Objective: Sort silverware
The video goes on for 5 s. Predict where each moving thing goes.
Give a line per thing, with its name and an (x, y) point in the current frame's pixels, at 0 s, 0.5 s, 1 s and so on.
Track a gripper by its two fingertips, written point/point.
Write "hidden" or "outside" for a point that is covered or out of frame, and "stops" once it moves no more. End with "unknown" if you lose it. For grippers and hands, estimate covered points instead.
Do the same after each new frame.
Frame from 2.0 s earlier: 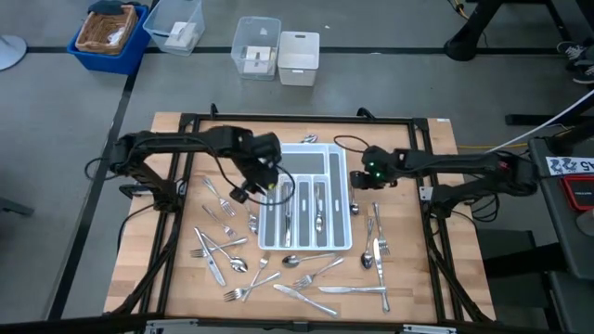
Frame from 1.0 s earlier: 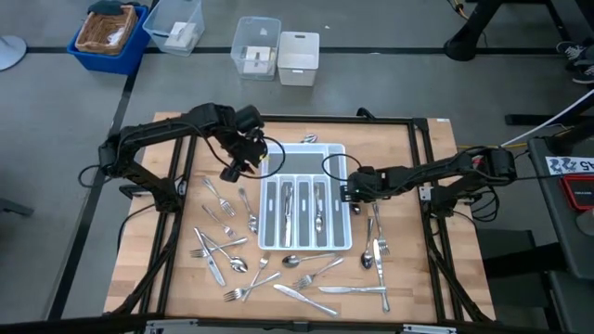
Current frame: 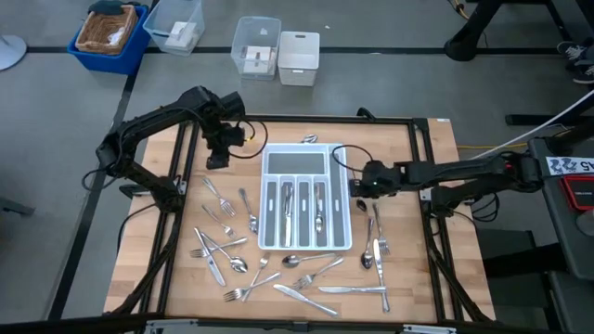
small silver spoon: (357, 192) (333, 198) (321, 210) (322, 210) (319, 213) stops
large silver fork: (219, 197) (219, 197) (219, 197) (219, 197) (219, 197) (219, 197) (219, 197) (220, 198) (217, 197) (214, 191) (262, 194)
robot's left gripper: (228, 162)/(227, 166) (226, 159)/(226, 163) (226, 159)/(226, 163) (225, 161)/(225, 165) (217, 182)/(215, 186) (222, 190)/(219, 194) (223, 197)/(219, 201) (223, 198)/(221, 202) (220, 200)/(220, 200) (214, 197)/(214, 197) (282, 196)/(282, 197)
robot's right gripper: (356, 192)/(357, 192) (331, 196)/(331, 196) (321, 210)/(322, 210) (322, 209)/(323, 209) (319, 209)/(323, 210) (313, 207)/(316, 208) (318, 196)/(320, 196) (328, 184)/(329, 183) (345, 176)/(346, 175) (363, 173)/(365, 172) (373, 182)/(377, 183)

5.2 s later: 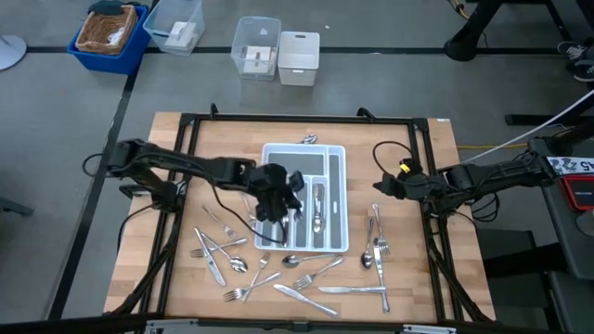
large silver fork: (286, 196) (300, 212) stops
large silver fork: (381, 229) (381, 229) (381, 229) (381, 229) (381, 229) (381, 229) (381, 229) (356, 221) (321, 207) (303, 211) (301, 212)
robot's left gripper: (301, 207)/(301, 207) (306, 219)/(306, 219) (306, 211)/(304, 212) (308, 211)/(303, 214) (303, 198)/(300, 201) (287, 189)/(284, 193) (241, 194)/(239, 198) (220, 212)/(218, 216) (220, 219)/(218, 223) stops
robot's right gripper: (373, 185)/(377, 186) (373, 196)/(376, 197) (372, 218)/(377, 219) (373, 221)/(378, 222) (378, 224)/(384, 225) (377, 227)/(383, 227) (379, 228)/(380, 228) (361, 225)/(361, 225) (319, 208)/(319, 208) (298, 215)/(298, 215) (296, 215)/(296, 215)

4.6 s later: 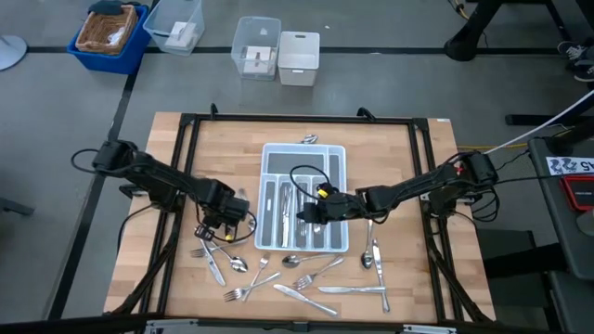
small silver fork: (219, 222) (219, 222) (219, 222) (219, 222) (219, 222) hidden hidden (295, 206) (297, 213) stops
robot's left gripper: (220, 219)/(218, 223) (222, 221)/(220, 224) (220, 221)/(218, 224) (220, 222)/(220, 222) (222, 220)/(222, 220) (228, 218)/(228, 218) (279, 211)/(279, 211) (301, 208)/(301, 208) (302, 213)/(301, 213) (305, 212)/(301, 213) (304, 200)/(301, 204)
robot's right gripper: (297, 215)/(298, 215) (296, 215)/(296, 215) (296, 217)/(296, 217) (296, 215)/(297, 215) (303, 203)/(303, 203) (302, 207)/(304, 206) (303, 213)/(308, 213) (317, 208)/(321, 207) (351, 234)/(357, 235) (361, 248)/(368, 248) (364, 247)/(371, 247)

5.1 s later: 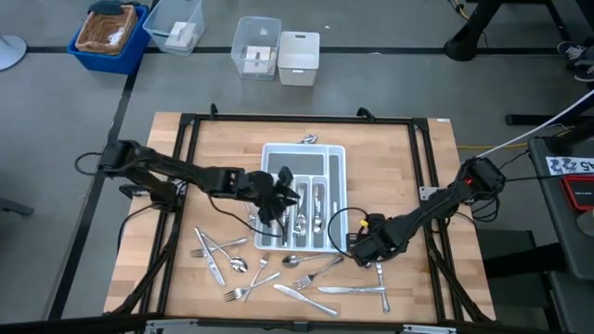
large silver spoon: (368, 245) hidden hidden (344, 230) (324, 217) (318, 218) stops
robot's left gripper: (300, 197)/(298, 202) (266, 193)/(266, 199) (235, 206)/(239, 208) (232, 210)/(237, 212) (239, 211)/(243, 213) (239, 211)/(243, 213) (239, 211)/(243, 213) (240, 212)/(244, 212) (250, 214)/(255, 214) (251, 218)/(255, 218) (250, 218)/(251, 218)
robot's right gripper: (365, 246)/(372, 246) (365, 245)/(371, 246) (365, 246)/(366, 246) (340, 228)/(340, 228) (317, 208)/(318, 208) (316, 214)/(317, 214) (314, 217)/(319, 217) (319, 209)/(325, 208) (328, 194)/(334, 191) (349, 184)/(354, 180) (356, 184)/(361, 179)

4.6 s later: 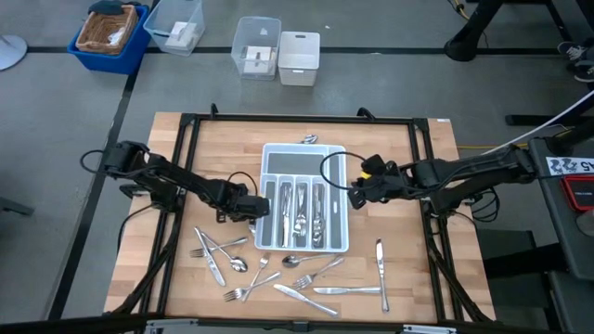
large silver spoon: (250, 212) (249, 211) (249, 209) (296, 193) (318, 205) (317, 210) stops
robot's left gripper: (251, 218)/(256, 217) (250, 218)/(251, 218) (254, 211)/(254, 211) (299, 199)/(299, 199) (323, 209)/(324, 209) (323, 215)/(323, 215) (319, 216)/(322, 215) (325, 216)/(327, 216) (306, 222)/(306, 224) (266, 236)/(267, 240) (256, 243)/(257, 247)
robot's right gripper: (352, 183)/(357, 179) (356, 184)/(361, 179) (356, 193)/(361, 189) (355, 189)/(361, 185) (356, 191)/(361, 187) (357, 195)/(361, 190) (358, 196)/(362, 191) (360, 209)/(364, 204) (336, 243)/(337, 236) (317, 273)/(315, 265) (316, 275)/(314, 268)

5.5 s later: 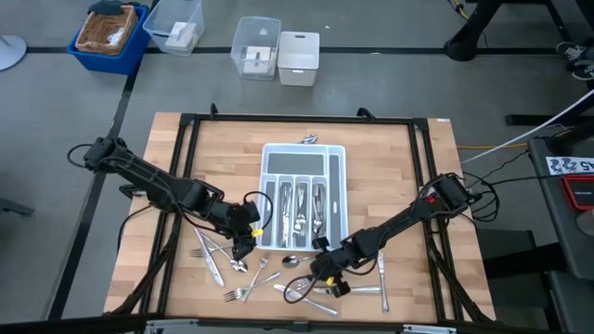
large silver fork: (317, 274) (316, 271) hidden (305, 215) (303, 212) (303, 217) stops
robot's left gripper: (255, 242)/(256, 245) (252, 241)/(253, 245) (253, 239)/(254, 243) (256, 233)/(257, 237) (258, 227)/(260, 231) (260, 222)/(262, 225) (260, 221)/(262, 225) (259, 221)/(261, 225) (256, 229)/(258, 233) (246, 260)/(246, 264) (243, 275)/(244, 280)
robot's right gripper: (318, 276)/(315, 269) (316, 275)/(315, 273) (318, 270)/(317, 268) (308, 228)/(307, 227) (308, 213)/(307, 213) (303, 218)/(302, 218) (303, 215)/(302, 215) (302, 210)/(297, 209) (307, 216)/(302, 214) (297, 233)/(292, 229) (288, 255)/(286, 248)

